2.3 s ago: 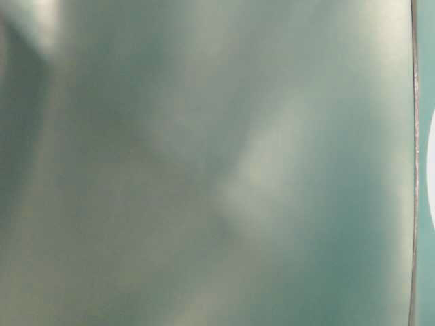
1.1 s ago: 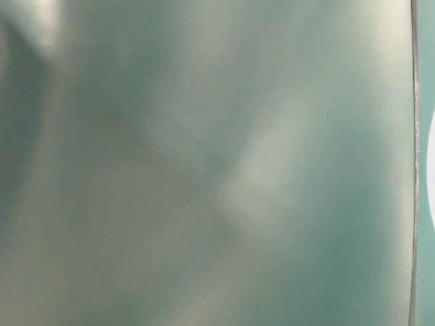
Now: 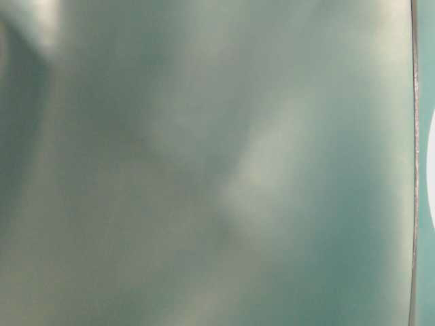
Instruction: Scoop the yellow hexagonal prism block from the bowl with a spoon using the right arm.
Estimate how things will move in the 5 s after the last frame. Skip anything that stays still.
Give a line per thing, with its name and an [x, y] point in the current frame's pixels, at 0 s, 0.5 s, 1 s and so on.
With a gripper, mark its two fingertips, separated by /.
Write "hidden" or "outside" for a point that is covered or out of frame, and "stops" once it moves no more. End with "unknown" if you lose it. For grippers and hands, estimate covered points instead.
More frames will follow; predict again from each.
red plastic spoon: hidden hidden hidden hidden hidden hidden [396, 70] [409, 50] hidden hidden hidden

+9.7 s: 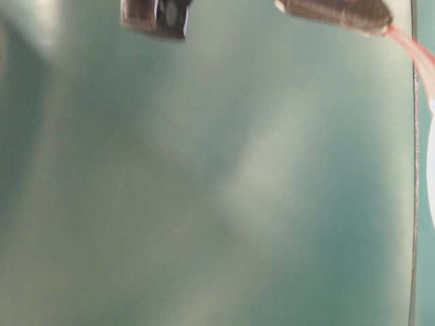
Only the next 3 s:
red plastic spoon: [420, 58] [428, 71] [425, 75] [421, 131] [426, 151] [399, 159] [288, 119]
yellow hexagonal block: hidden hidden hidden hidden hidden [415, 219] [287, 150]
black robot gripper: [387, 28]/[390, 22] [429, 72]/[431, 65] outside [433, 139]/[434, 132] [426, 150]/[429, 144] [382, 138]/[387, 133] [272, 80]/[279, 76]

